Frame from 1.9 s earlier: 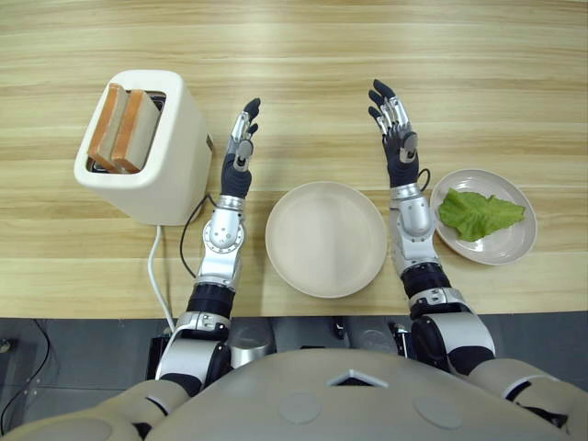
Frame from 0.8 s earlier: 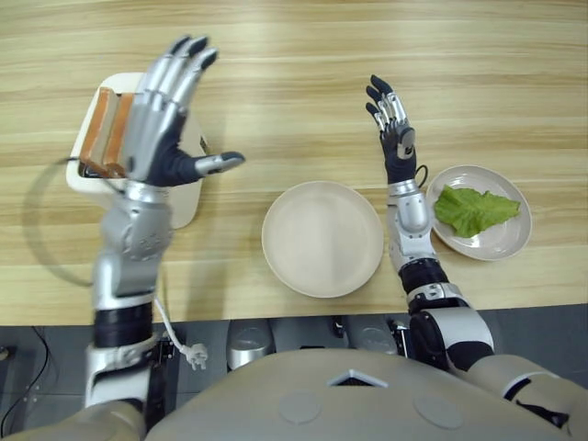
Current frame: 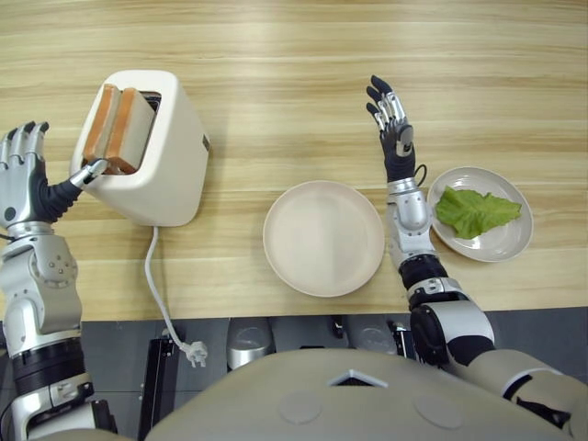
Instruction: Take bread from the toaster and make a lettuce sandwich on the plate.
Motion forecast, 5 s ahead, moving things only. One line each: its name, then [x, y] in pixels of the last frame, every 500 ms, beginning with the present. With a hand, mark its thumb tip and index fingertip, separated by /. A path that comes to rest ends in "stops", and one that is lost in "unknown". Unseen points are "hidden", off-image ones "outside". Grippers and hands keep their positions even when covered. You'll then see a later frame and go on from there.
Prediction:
bread slice: [108, 130] [108, 130] [109, 126] [99, 96] [96, 11] [183, 93] [269, 175] [338, 240] stops
bread slice: [136, 131] [136, 131] [136, 131] [136, 131] [143, 127] stops
left robot hand: [105, 164]/[46, 124] [114, 154]/[76, 122] [113, 141]/[96, 120] [95, 98]/[76, 78] outside outside outside [327, 213]/[332, 185] [312, 202]/[323, 168] [302, 198]/[315, 162] [300, 202]/[310, 170]
right robot hand: [406, 129]/[373, 77] [404, 132]/[372, 77] [401, 135]/[369, 78] [397, 138]/[366, 80] [412, 129]/[384, 68] [459, 120]/[439, 58] [506, 112]/[495, 48] [538, 117]/[537, 53] [509, 173]/[526, 117] [486, 220]/[511, 170] [478, 228]/[495, 184]

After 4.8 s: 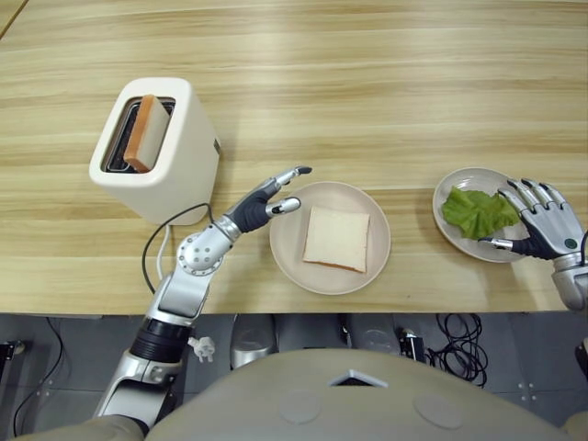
green lettuce leaf: [477, 213] [466, 192] [455, 170] [429, 161] [347, 199] [344, 223] [341, 230] [339, 236] stops
left robot hand: [300, 202]/[311, 170] [300, 201]/[310, 171] [301, 200]/[310, 172] [299, 197]/[308, 170] [288, 185]/[298, 156] [287, 185]/[296, 156] [287, 187]/[295, 160] [287, 188]/[294, 164] [288, 188]/[294, 164] [288, 188]/[294, 163] [243, 154]/[228, 92]
right robot hand: [479, 240]/[499, 191] [477, 211]/[490, 173] [475, 183]/[481, 154] [457, 166]/[455, 146] [373, 195]/[364, 177] [362, 219]/[354, 205] [360, 222]/[350, 208] [357, 225]/[346, 210] [361, 217]/[345, 185] [364, 209]/[344, 159] [377, 178]/[366, 113]

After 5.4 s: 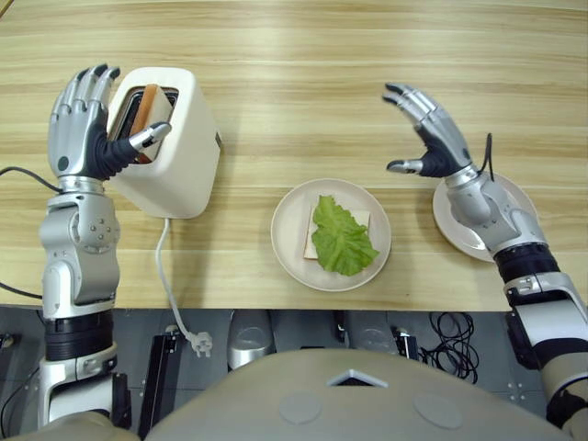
bread slice: [148, 127] [148, 127] [144, 116] [174, 83] [259, 101] [321, 187] [330, 209] [338, 231] [336, 221] [342, 234] [345, 223]
left robot hand: [169, 127]/[119, 71] [171, 146]/[125, 110] [147, 126]/[127, 103] [169, 76]/[145, 58] [247, 81]/[227, 62] [310, 165]/[305, 148] [323, 186]/[319, 170] [335, 206]/[333, 192] [338, 196]/[335, 179] [336, 126]/[327, 61] [304, 103]/[311, 97]
right robot hand: [388, 167]/[383, 96] [418, 141]/[424, 62] [414, 146]/[419, 71] [414, 150]/[419, 68] [414, 184]/[408, 85] [400, 241]/[374, 145] [388, 266]/[353, 190] [377, 291]/[331, 235] [374, 274]/[334, 225] [378, 279]/[337, 232] [369, 205]/[364, 198]

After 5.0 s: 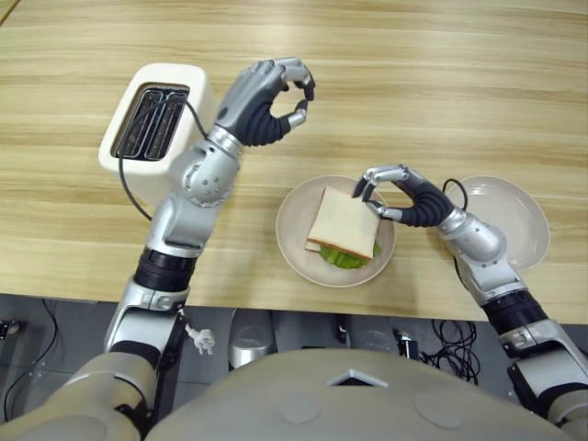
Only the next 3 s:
bread slice: [340, 231] [339, 231] [339, 231] [340, 220] [346, 194] [350, 165] [352, 151]
bread slice: [345, 223] [344, 223] [343, 223] [344, 211] [350, 185] [355, 156] [357, 142]
green lettuce leaf: [346, 232] [345, 232] [344, 232] [345, 221] [350, 193] [352, 164] [353, 150]
large beige plate: [336, 231] [335, 231] [334, 231] [335, 219] [342, 191] [345, 161] [347, 148]
left robot hand: [304, 103]/[311, 97] [294, 173]/[301, 168] [284, 243]/[291, 238] [286, 286]/[294, 280] [300, 250]/[306, 245] [315, 214]/[318, 201] [322, 192]/[323, 158]
right robot hand: [369, 205]/[364, 198] [382, 232]/[375, 225] [395, 259]/[386, 253] [397, 280]/[386, 275] [379, 260]/[371, 255] [372, 221]/[360, 208] [374, 191]/[349, 159]

